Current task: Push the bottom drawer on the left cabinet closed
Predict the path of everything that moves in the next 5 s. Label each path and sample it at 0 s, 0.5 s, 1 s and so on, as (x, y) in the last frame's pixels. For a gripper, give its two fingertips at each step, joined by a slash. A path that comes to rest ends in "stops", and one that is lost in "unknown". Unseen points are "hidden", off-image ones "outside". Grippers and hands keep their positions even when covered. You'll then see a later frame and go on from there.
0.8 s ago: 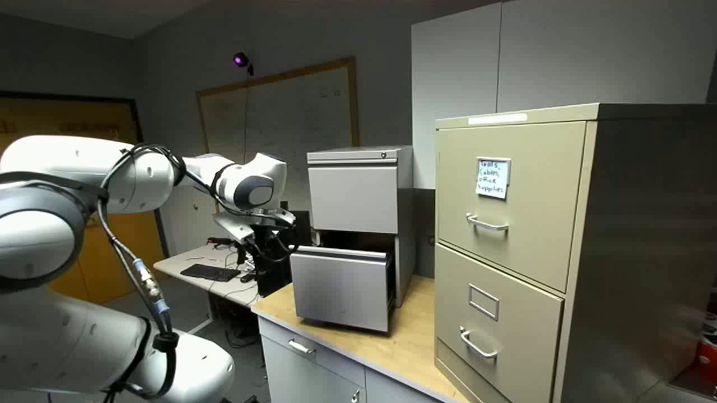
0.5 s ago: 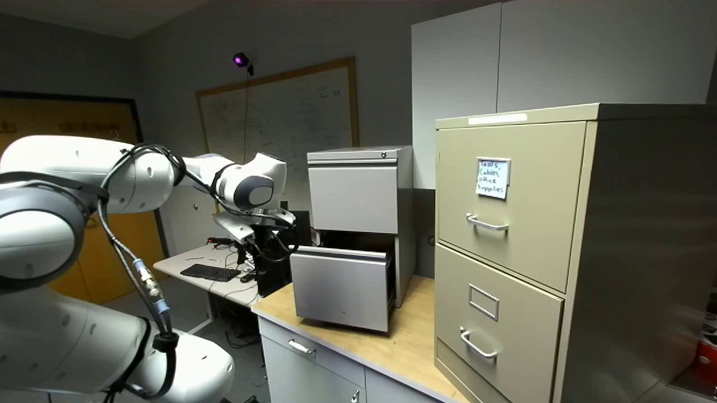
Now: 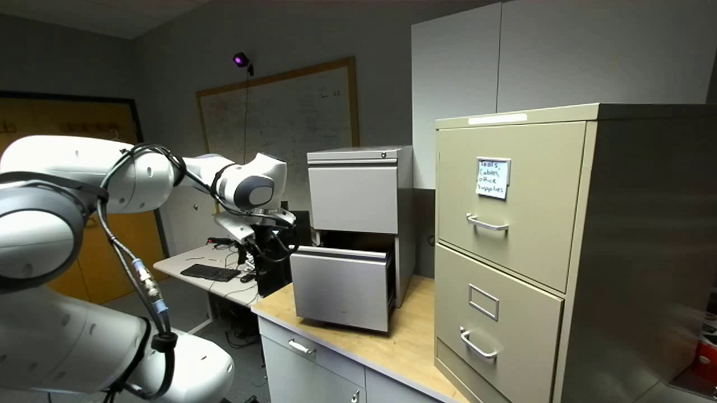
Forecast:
gripper: (259, 279)/(243, 265) (293, 274)/(278, 260) (332, 268)/(319, 254) (354, 263)/(350, 257) (355, 250)/(354, 250) (352, 235)/(351, 235) (356, 221)/(356, 221) (361, 204)/(361, 204) (372, 237)/(372, 237) (360, 269)/(360, 269) (352, 264)/(352, 264)

